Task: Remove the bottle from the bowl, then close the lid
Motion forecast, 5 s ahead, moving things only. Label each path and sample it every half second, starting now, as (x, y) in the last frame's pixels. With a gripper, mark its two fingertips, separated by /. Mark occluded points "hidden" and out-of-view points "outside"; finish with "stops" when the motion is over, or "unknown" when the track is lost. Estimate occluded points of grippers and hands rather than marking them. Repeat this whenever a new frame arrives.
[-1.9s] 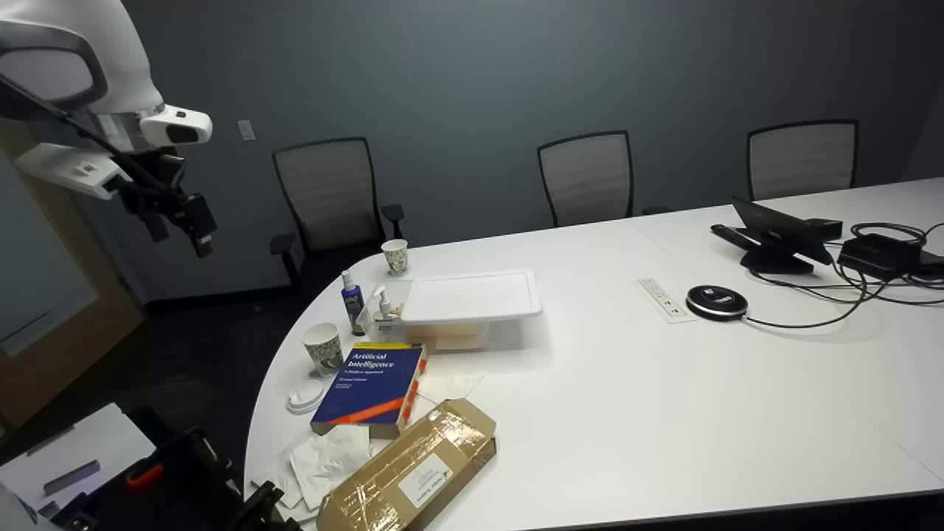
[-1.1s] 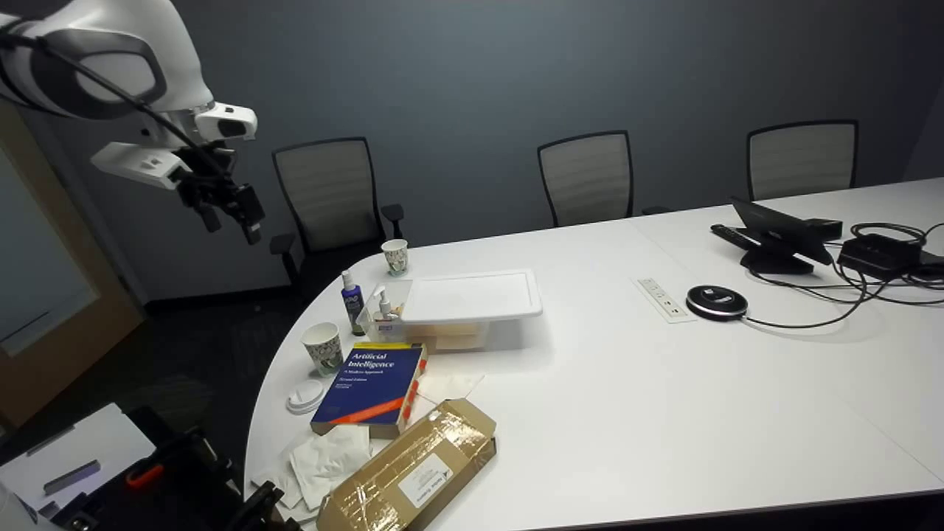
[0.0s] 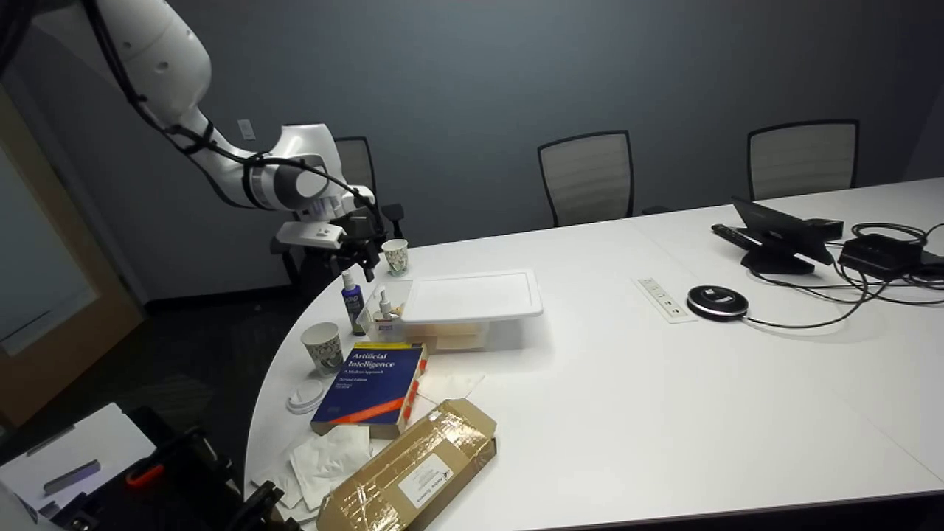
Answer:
clear pump bottle: (389, 319) (389, 319) (389, 319) (389, 319) (388, 317) (377, 290) (372, 255) (385, 260) (407, 308) (416, 322) (424, 336)
gripper: (370, 279)/(338, 275) (389, 292)/(358, 289) (396, 294)/(374, 292) (390, 299)/(384, 298) (388, 297)/(383, 296) (377, 267)/(371, 266) (367, 225)/(362, 224) (383, 226)/(379, 224) (404, 277)/(401, 273) (412, 308)/(410, 304) (420, 318)/(418, 313)

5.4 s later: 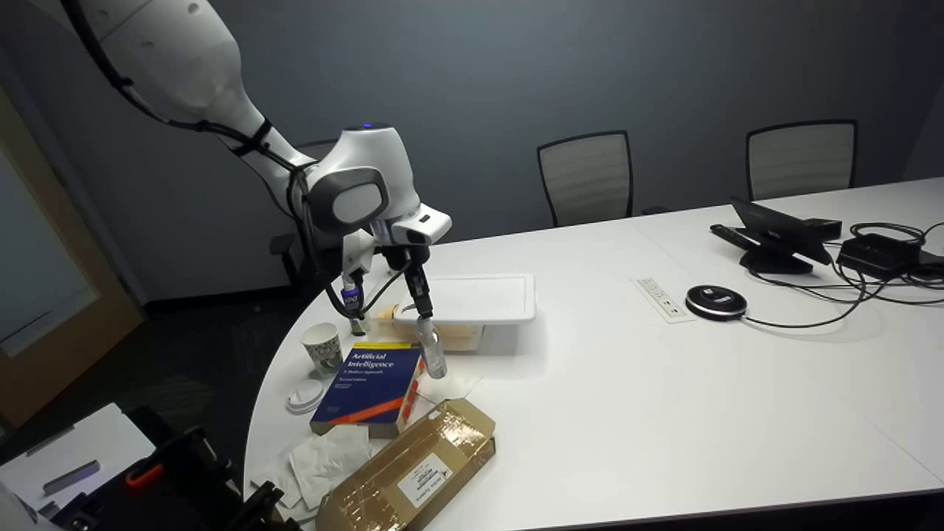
clear pump bottle: (431, 347) (437, 356) (440, 365) stops
gripper: (430, 317)/(428, 312) (437, 327)/(436, 322) (442, 336)/(440, 329) (449, 330)/(444, 311) (420, 280)/(406, 261) (378, 280)/(355, 268) (390, 290)/(359, 286) (407, 293)/(373, 291) (410, 299)/(377, 296) (406, 301)/(373, 296) (394, 300)/(363, 292)

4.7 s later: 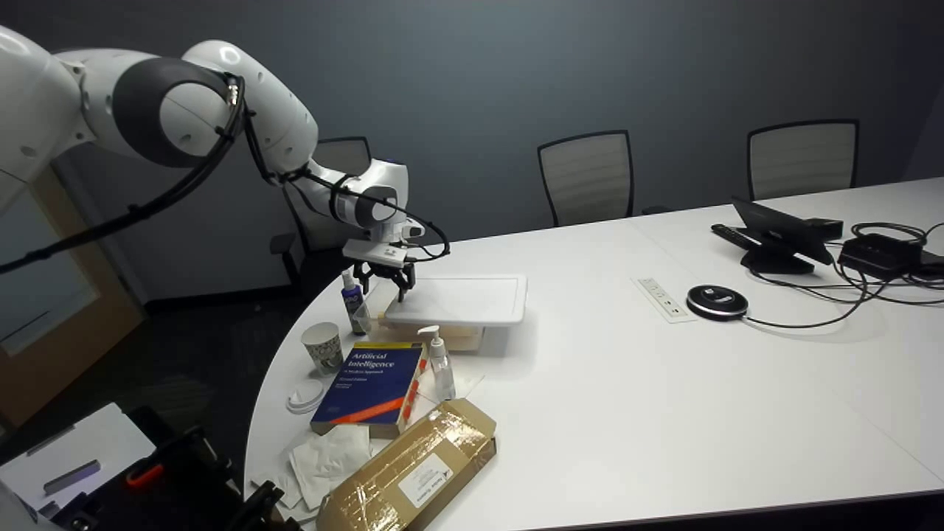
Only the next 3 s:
white rectangular lid: (457, 299) (445, 299) (433, 299) (427, 299) stops
gripper: (400, 300)/(368, 294) (388, 301)/(357, 293) (376, 306)/(345, 296) (371, 305)/(340, 294) (373, 296)/(343, 285) (376, 262)/(345, 252) (377, 235)/(350, 225)

